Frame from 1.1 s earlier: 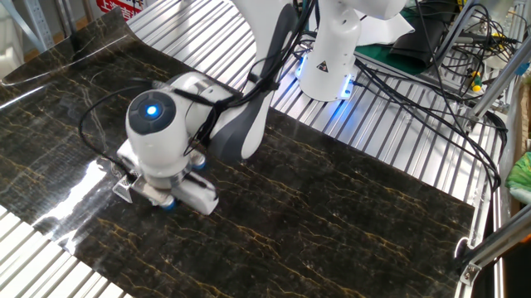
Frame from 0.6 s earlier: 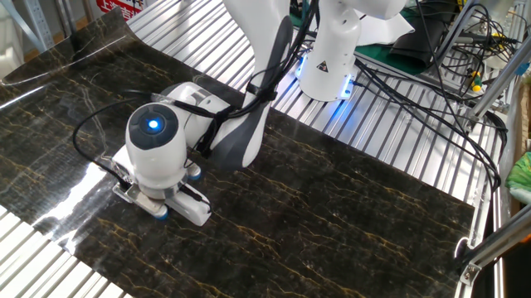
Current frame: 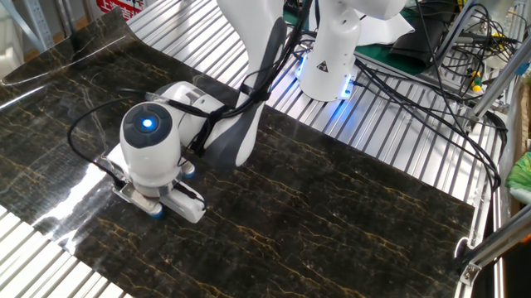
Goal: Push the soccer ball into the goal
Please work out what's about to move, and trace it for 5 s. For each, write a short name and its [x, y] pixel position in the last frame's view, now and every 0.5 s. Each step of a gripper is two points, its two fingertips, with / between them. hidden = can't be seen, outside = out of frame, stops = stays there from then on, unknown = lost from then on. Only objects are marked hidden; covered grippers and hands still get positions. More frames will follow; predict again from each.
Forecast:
gripper: [162, 207]/[162, 207] [151, 201]/[151, 201] [147, 200]/[147, 200] [148, 200]/[148, 200] [148, 200]/[148, 200] [149, 201]/[149, 201] [150, 202]/[150, 202] [156, 199]/[156, 199] [160, 197]/[160, 197] [175, 185]/[175, 185] [186, 164]/[186, 164]

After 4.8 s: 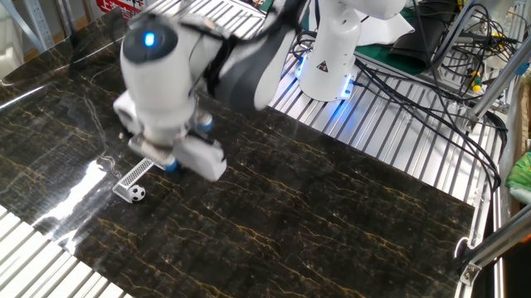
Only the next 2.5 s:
gripper: [182, 172]/[182, 172] [191, 160]/[191, 160] [191, 159]/[191, 159] [191, 157]/[191, 157] [192, 151]/[192, 151] [199, 142]/[199, 142]

